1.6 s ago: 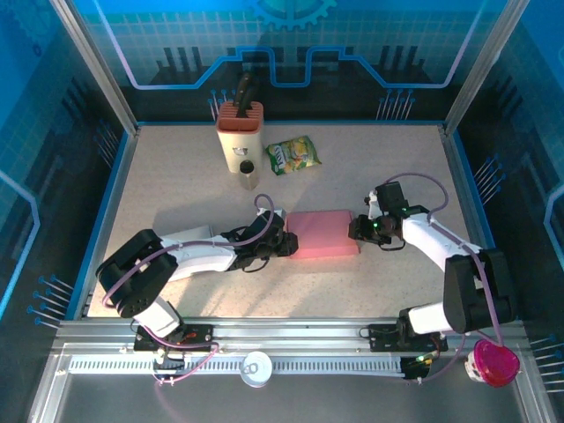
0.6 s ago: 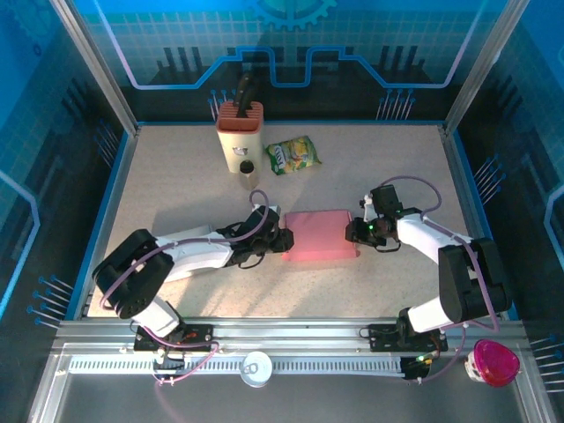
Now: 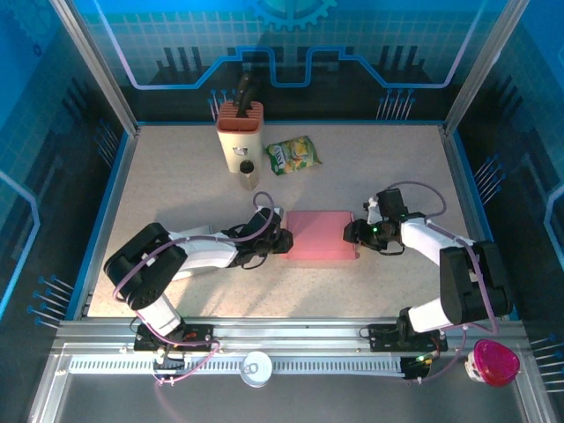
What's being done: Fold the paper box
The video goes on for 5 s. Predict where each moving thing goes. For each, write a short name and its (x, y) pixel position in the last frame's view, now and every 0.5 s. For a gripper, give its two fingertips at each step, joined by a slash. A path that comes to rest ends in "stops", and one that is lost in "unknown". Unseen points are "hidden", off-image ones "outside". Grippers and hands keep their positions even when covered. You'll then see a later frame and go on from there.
pink paper box: (321, 234) (316, 232) (311, 229) (309, 224) (308, 220) (309, 219) (312, 221) (316, 225) (314, 233) (304, 243) (302, 243)
robot's left gripper: (285, 240)/(289, 240) (281, 238)/(282, 238) (278, 233)/(279, 233) (277, 232)/(277, 232) (274, 233)/(279, 231) (291, 234)/(304, 247) (297, 225)/(304, 242) (304, 230)/(306, 238) (306, 236)/(307, 240) (292, 246)/(295, 252) (291, 244)/(293, 251)
robot's right gripper: (345, 238)/(358, 242) (337, 232)/(351, 239) (333, 229)/(343, 236) (329, 222)/(335, 229) (326, 219)/(329, 224) (329, 220)/(330, 225) (333, 223)/(334, 229) (335, 219)/(337, 231) (365, 203)/(369, 217) (346, 237)/(355, 248) (325, 234)/(334, 247)

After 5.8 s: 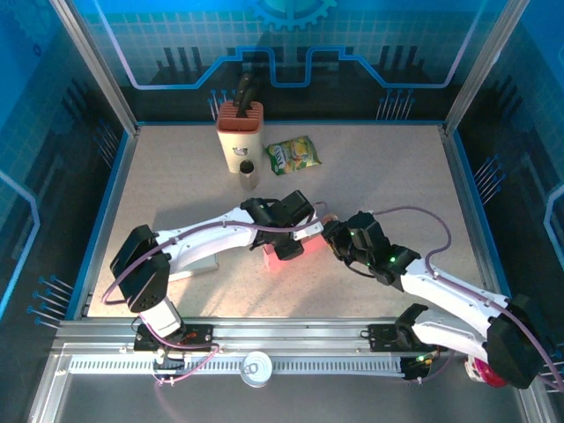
robot's right gripper: (323, 231)/(328, 239) (323, 230)/(326, 235) (320, 233)/(327, 243) (313, 229)/(319, 238) (316, 231)/(320, 238) (355, 199)/(364, 205) (338, 223)/(347, 223) (332, 226)/(340, 225) stops

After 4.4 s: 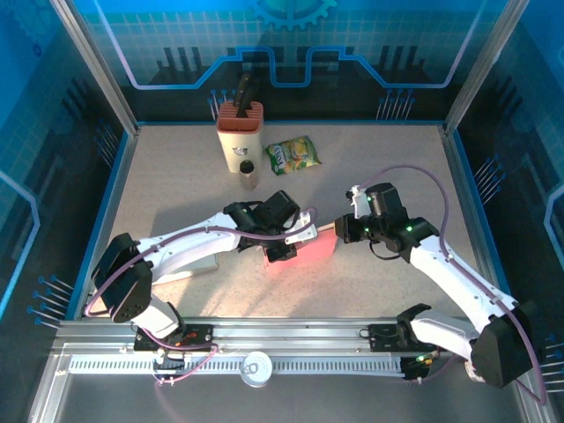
robot's left gripper: (290, 244)/(292, 252) (290, 244)/(292, 252) (289, 242)/(292, 252) (288, 239)/(292, 250) (282, 229)/(292, 246) (257, 235)/(269, 245) (250, 239)/(256, 245) (252, 239)/(256, 242) (258, 239)/(259, 240) stops

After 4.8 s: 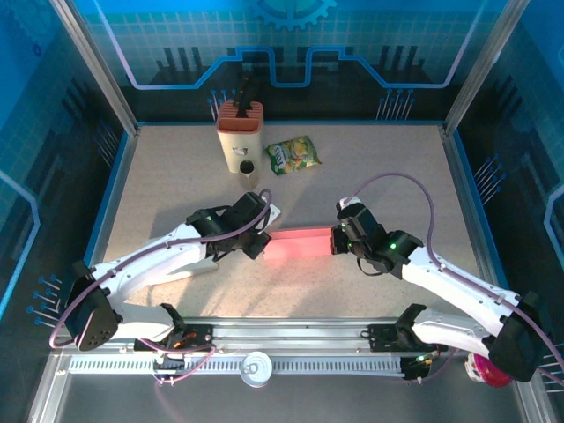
robot's right gripper: (337, 231)/(337, 231) (337, 231)/(337, 231) (337, 230)/(337, 230) (336, 230)/(336, 230) (334, 229)/(334, 229) (334, 228)/(334, 228) (333, 227)/(333, 227) (334, 231)/(335, 231) (331, 231)/(350, 237) (330, 223)/(336, 243) (335, 226)/(336, 238)

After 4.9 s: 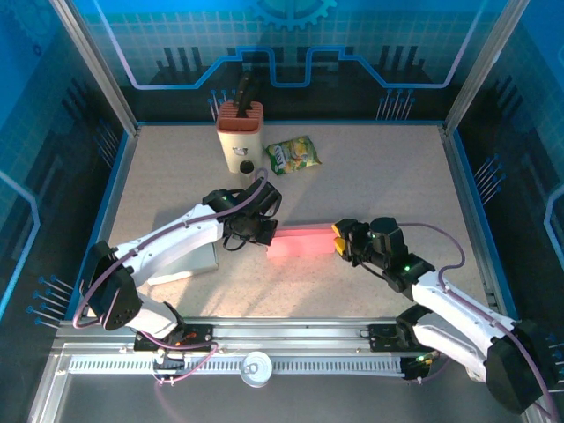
pink paper box: (302, 241) (302, 240) (302, 239) (301, 239) (301, 239) (301, 238) (302, 238) (304, 241) (303, 240) (297, 235) (285, 231)
robot's left gripper: (264, 237)/(265, 237) (252, 226)/(267, 227) (256, 229)/(268, 229) (259, 233)/(267, 233) (263, 232)/(265, 232) (264, 231)/(264, 231) (264, 231)/(265, 231) (266, 235)/(266, 235) (266, 240)/(267, 240) (260, 243)/(268, 242) (250, 240)/(261, 240)
robot's right gripper: (334, 226)/(336, 238) (335, 227)/(336, 238) (334, 226)/(335, 236) (334, 226)/(335, 236) (335, 228)/(336, 238) (337, 226)/(341, 238) (338, 230)/(341, 240) (336, 224)/(341, 248) (331, 223)/(332, 247) (323, 227)/(324, 239) (312, 225)/(314, 232)

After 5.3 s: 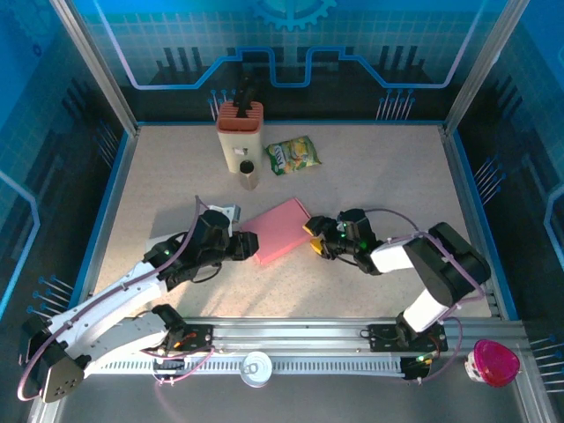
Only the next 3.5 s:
robot's left gripper: (246, 241)/(257, 240) (245, 239)/(258, 239) (205, 225)/(233, 219) (158, 222)/(191, 212) (169, 211)/(200, 207) (175, 205)/(205, 201) (176, 202)/(206, 198) (179, 198)/(209, 196)
robot's right gripper: (305, 227)/(312, 241) (324, 224)/(335, 234) (351, 203)/(380, 211) (393, 216)/(426, 224) (380, 207)/(412, 208) (371, 204)/(402, 202) (370, 191)/(401, 190) (368, 195)/(399, 193)

